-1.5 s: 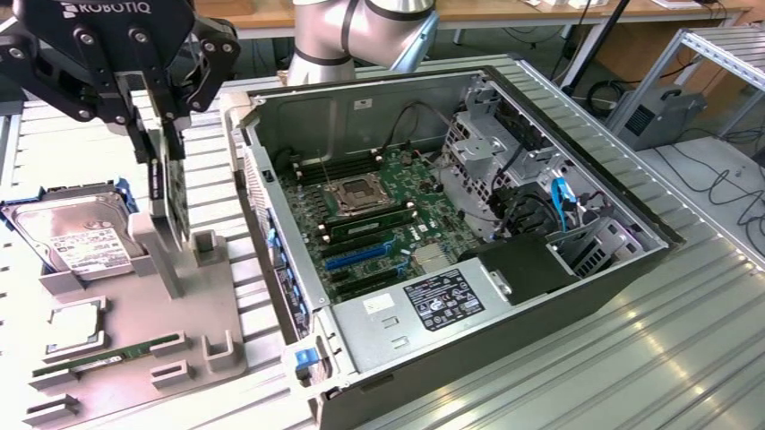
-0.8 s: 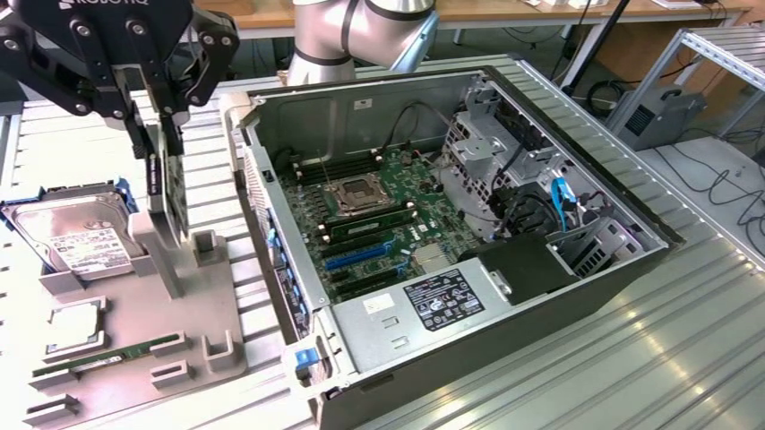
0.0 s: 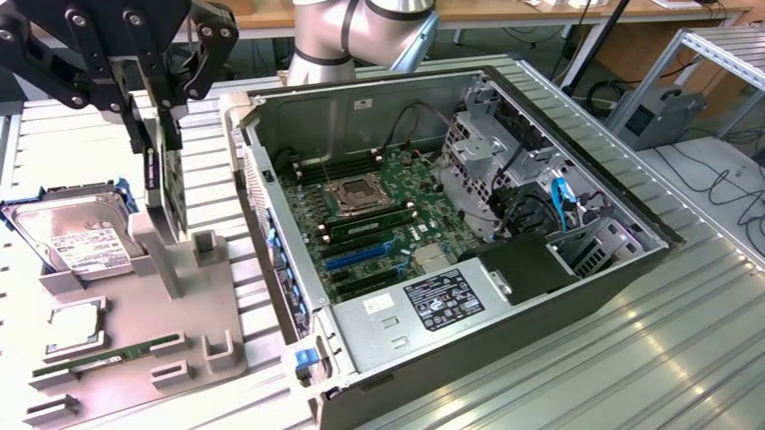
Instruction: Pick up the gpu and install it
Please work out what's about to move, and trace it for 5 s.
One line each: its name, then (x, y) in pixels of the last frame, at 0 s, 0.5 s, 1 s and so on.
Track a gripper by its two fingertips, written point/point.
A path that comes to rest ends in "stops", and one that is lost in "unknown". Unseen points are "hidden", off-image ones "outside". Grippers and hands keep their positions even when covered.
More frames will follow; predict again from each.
graphics card: (165, 179) (163, 175) (161, 170) (160, 167) (159, 165) (160, 165) (162, 165) (167, 165) (172, 165) (176, 164) (180, 163)
gripper: (173, 144)/(149, 147) (172, 141)/(148, 143) (171, 136)/(146, 139) (169, 131)/(144, 134) (168, 129)/(144, 132) (168, 129)/(144, 132) (171, 130)/(147, 133) (176, 131)/(151, 133) (181, 132)/(156, 134) (186, 132)/(162, 135) (189, 133)/(165, 136)

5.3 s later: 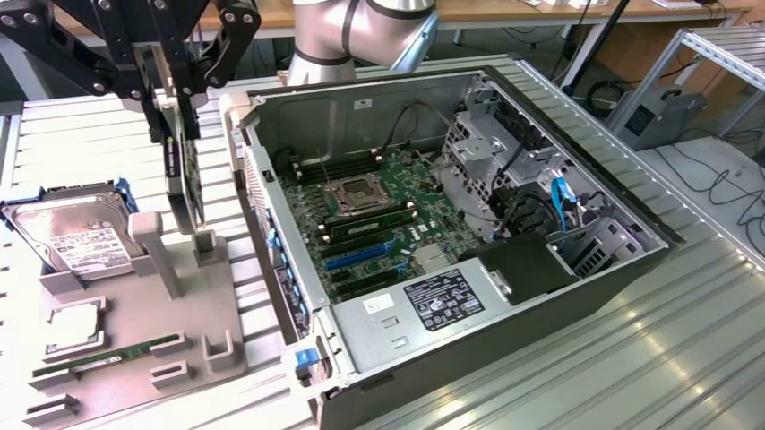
graphics card: (182, 162) (185, 162) (188, 161) (192, 160) (196, 159) (199, 158) (203, 158) (208, 156) (213, 155) (218, 155) (222, 154)
gripper: (190, 133)/(167, 136) (193, 134)/(170, 137) (196, 134)/(173, 137) (200, 134)/(176, 137) (203, 134)/(180, 137) (208, 134)/(185, 137) (212, 134)/(189, 137) (216, 134)/(194, 137) (221, 134)/(198, 137) (225, 134)/(203, 136) (230, 134)/(208, 136)

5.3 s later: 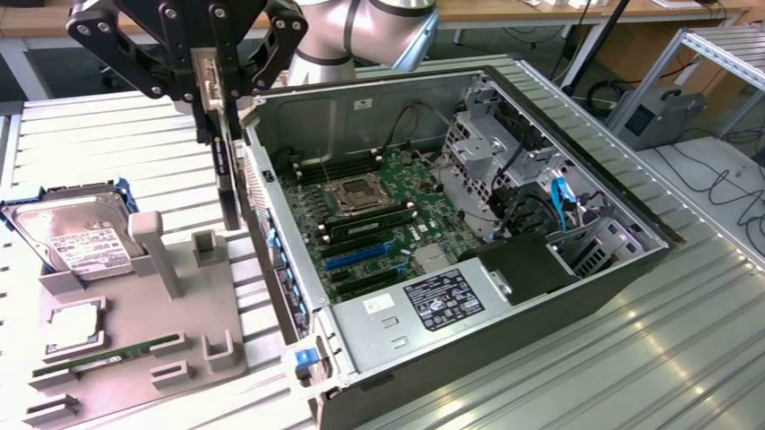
graphics card: (225, 153) (230, 153) (235, 153) (240, 153) (245, 153) (249, 154) (255, 154) (262, 155) (269, 156) (274, 157) (278, 157)
gripper: (232, 134)/(211, 136) (237, 134)/(215, 137) (242, 134)/(221, 137) (247, 134)/(225, 137) (252, 134)/(230, 137) (256, 134)/(235, 137) (260, 134)/(239, 137) (267, 134)/(246, 136) (272, 134)/(252, 136) (278, 134)/(258, 136) (281, 134)/(262, 136)

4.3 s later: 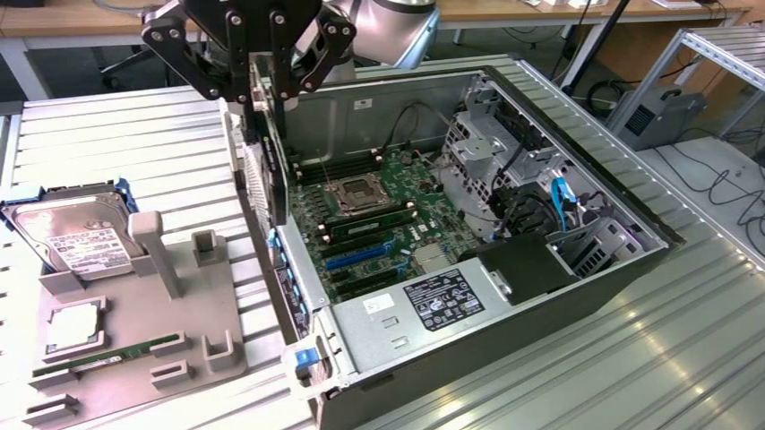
graphics card: (273, 156) (276, 157) (280, 157) (283, 157) (287, 158) (292, 158) (299, 159) (305, 160) (311, 160) (317, 161) (320, 161)
gripper: (276, 134)/(256, 136) (280, 134)/(260, 136) (284, 134)/(264, 136) (287, 134)/(268, 136) (291, 134)/(272, 136) (296, 133)/(276, 136) (301, 134)/(282, 136) (307, 134)/(288, 136) (314, 134)/(296, 136) (319, 135)/(301, 137) (323, 136)/(305, 138)

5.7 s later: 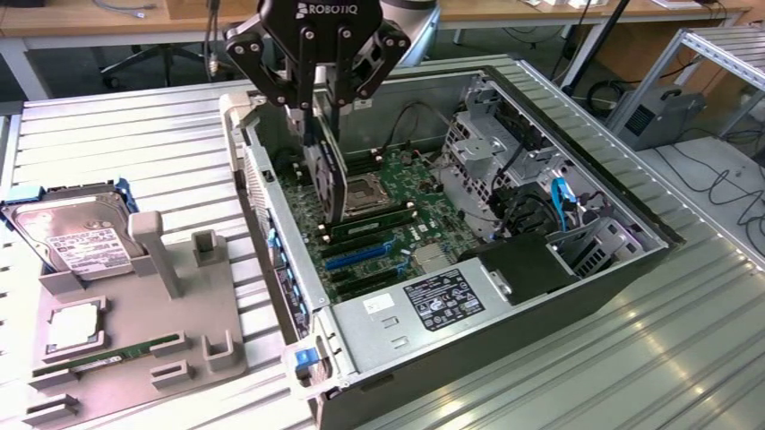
graphics card: (326, 162) (331, 164) (336, 165) (340, 166) (345, 166) (351, 167) (356, 168) (362, 168) (367, 170) (371, 170) (375, 170)
gripper: (329, 137)/(311, 139) (334, 138)/(316, 141) (337, 140)/(320, 142) (342, 140)/(325, 142) (347, 140)/(330, 142) (352, 140)/(335, 142) (356, 140)/(339, 142) (362, 141)/(345, 143) (368, 142)/(351, 144) (372, 143)/(356, 145) (376, 144)/(360, 146)

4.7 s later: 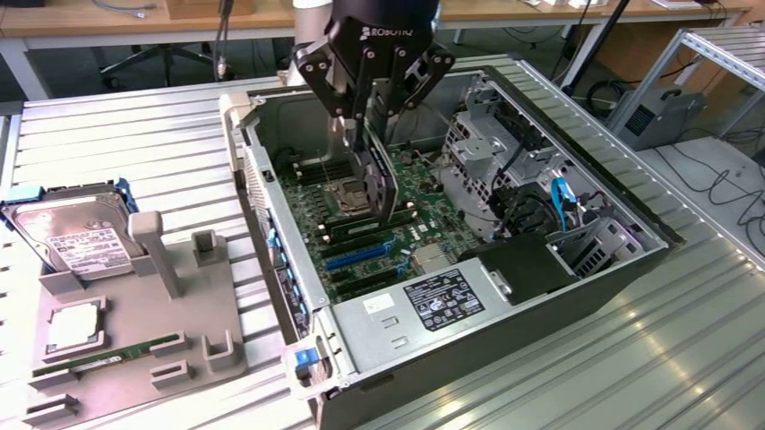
graphics card: (373, 170) (377, 170) (381, 171) (385, 171) (390, 172) (394, 172) (399, 173) (402, 173) (406, 174) stops
gripper: (374, 143)/(358, 146) (378, 145)/(362, 147) (381, 145)/(366, 147) (385, 146)/(370, 148) (389, 147)/(374, 149) (394, 147)/(380, 150) (399, 148)/(384, 150) (402, 149)/(388, 151) (406, 150)/(391, 152) (409, 150)/(395, 153) (412, 151)/(398, 153)

